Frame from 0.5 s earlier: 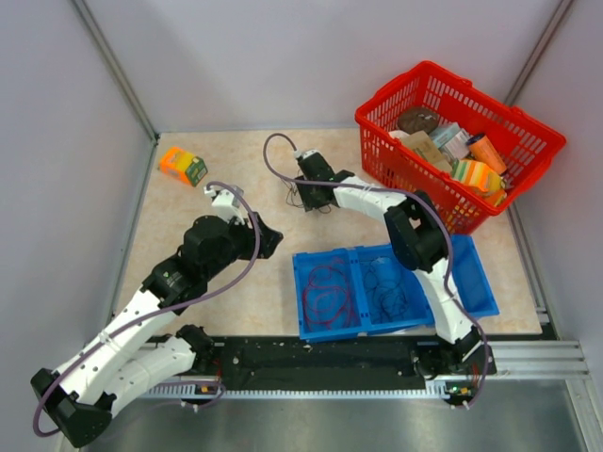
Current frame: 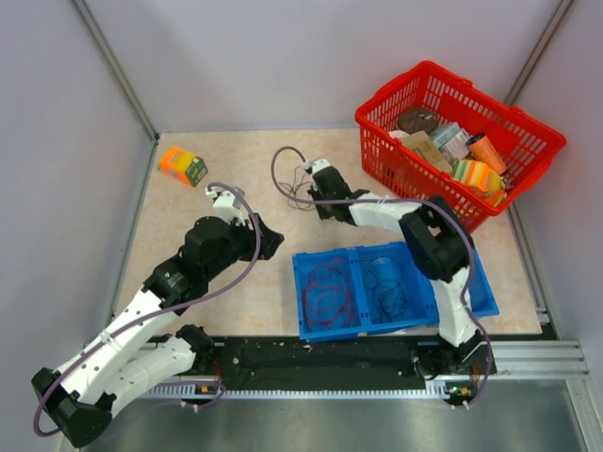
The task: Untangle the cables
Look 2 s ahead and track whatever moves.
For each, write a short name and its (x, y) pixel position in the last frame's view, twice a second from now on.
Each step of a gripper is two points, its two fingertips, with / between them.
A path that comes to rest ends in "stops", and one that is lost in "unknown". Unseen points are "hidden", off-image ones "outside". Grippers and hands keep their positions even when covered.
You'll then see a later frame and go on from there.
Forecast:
thin dark brown cable: (298, 190) (366, 212) (443, 248) (444, 277) (440, 276)
robot's left gripper: (265, 236)/(282, 236) (260, 242)/(279, 243) (266, 245)/(286, 249) stops
robot's right gripper: (321, 207)/(321, 207) (373, 166)/(373, 166) (488, 210)/(489, 210) (454, 248)/(454, 249) (449, 251)/(469, 261)

